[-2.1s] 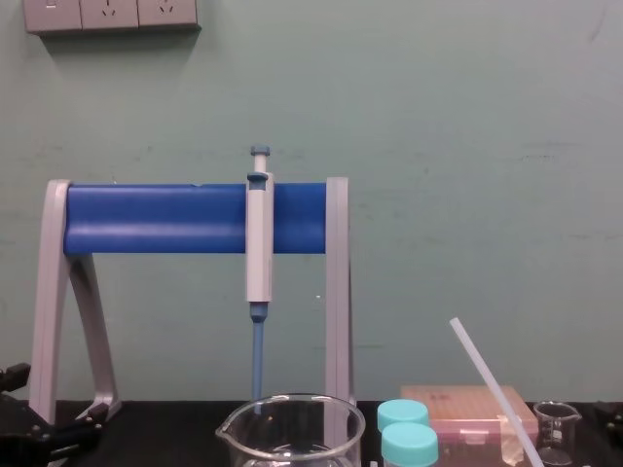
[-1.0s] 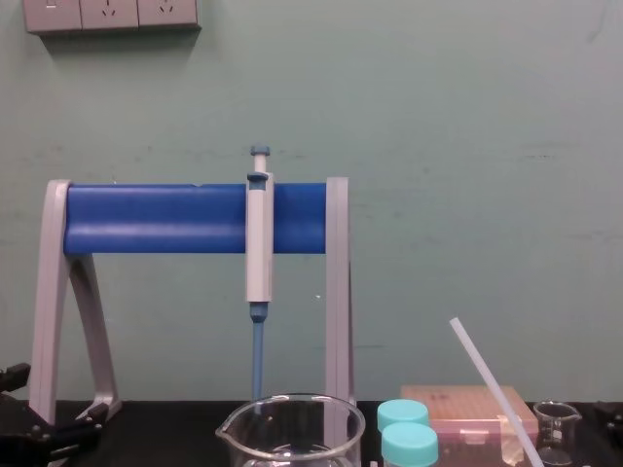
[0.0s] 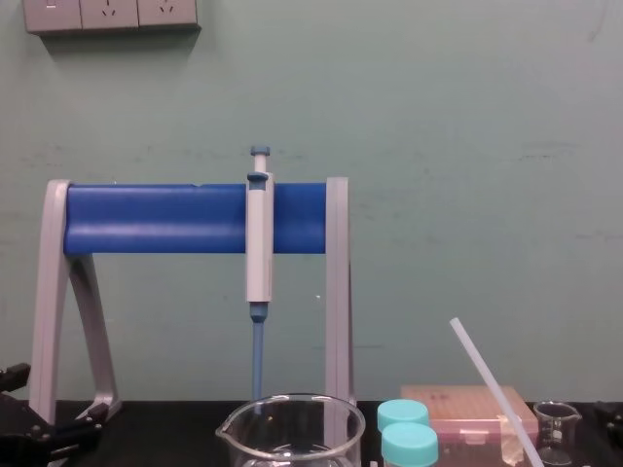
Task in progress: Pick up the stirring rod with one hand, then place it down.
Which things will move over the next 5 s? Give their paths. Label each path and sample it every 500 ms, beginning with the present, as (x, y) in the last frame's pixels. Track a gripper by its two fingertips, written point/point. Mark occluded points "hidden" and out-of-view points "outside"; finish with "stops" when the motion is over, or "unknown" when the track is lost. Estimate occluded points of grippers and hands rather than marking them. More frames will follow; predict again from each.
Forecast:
right gripper: (598, 411)/(621, 376) (598, 411)/(621, 376) (570, 377)/(612, 338) (535, 335)/(598, 290) (498, 327)/(566, 285) (465, 344)/(527, 308) (451, 364)/(509, 334) (439, 381)/(494, 354) (440, 382)/(493, 355) (446, 378)/(486, 358) (462, 373)/(478, 365)

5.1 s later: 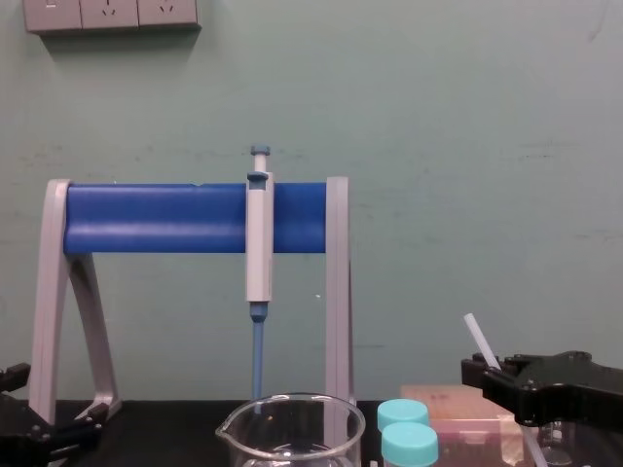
white stirring rod: (523, 425) (525, 396) (527, 367) (541, 344) (564, 325) (582, 311) stops
right gripper: (465, 372)/(476, 366) (471, 337)/(481, 332) (476, 302)/(487, 298) (494, 274)/(505, 270) (520, 251)/(532, 246) (541, 234)/(554, 228) stops

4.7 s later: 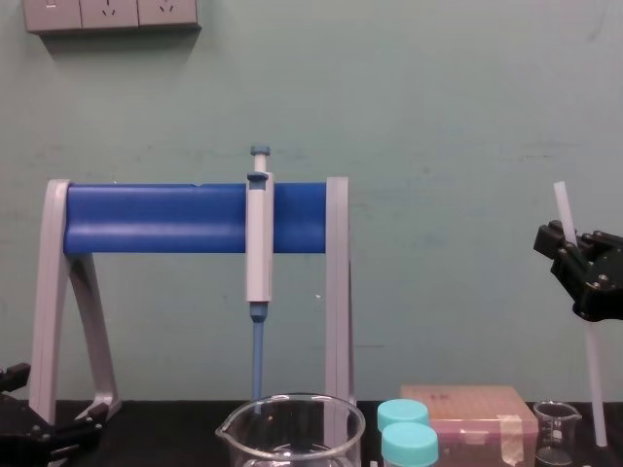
white stirring rod: (581, 314) (581, 314) (581, 314) (581, 314) (581, 314) (562, 315) (538, 317) (522, 328) (519, 336) (517, 353) (514, 371)
right gripper: (539, 237)/(552, 233) (539, 237)/(552, 233) (539, 237)/(552, 233) (539, 237)/(552, 233) (539, 237)/(552, 233) (517, 237)/(530, 233) (491, 239)/(503, 233) (472, 251)/(484, 244) (469, 260)/(482, 254) (466, 279)/(478, 273) (462, 301)/(473, 295)

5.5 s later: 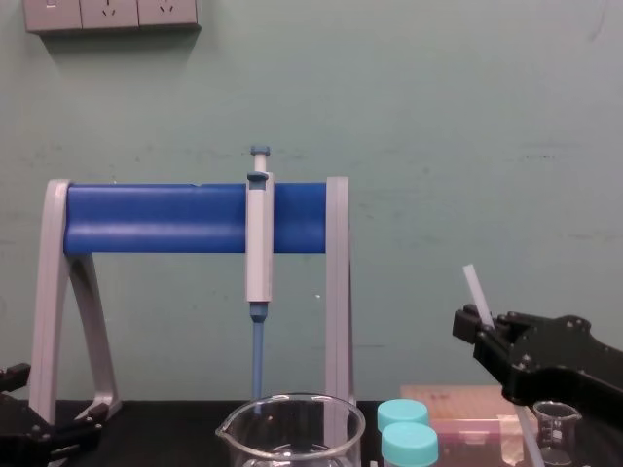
white stirring rod: (512, 390) (514, 411) (516, 420) (517, 423) stops
right gripper: (458, 323)/(468, 317) (457, 351)/(467, 345) (457, 362)/(467, 356) (458, 366)/(467, 360) (445, 369)/(470, 353) (433, 374)/(477, 347) (428, 379)/(484, 344) (427, 365)/(485, 329) (464, 286)/(533, 252) (534, 310)/(607, 283) (557, 377)/(621, 353)

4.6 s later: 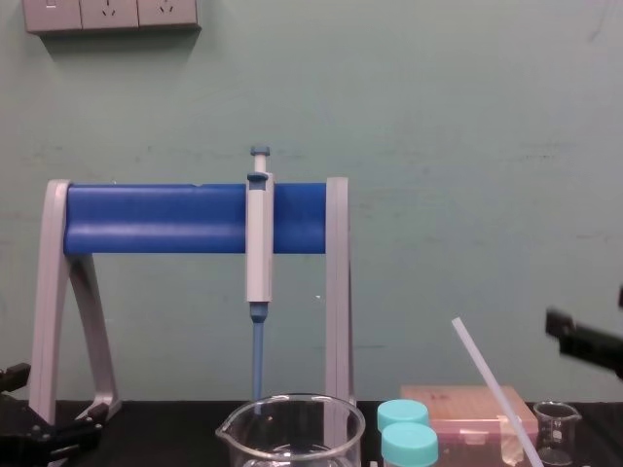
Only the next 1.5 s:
right gripper: (549, 321)/(621, 296) (559, 391)/(621, 368) stops

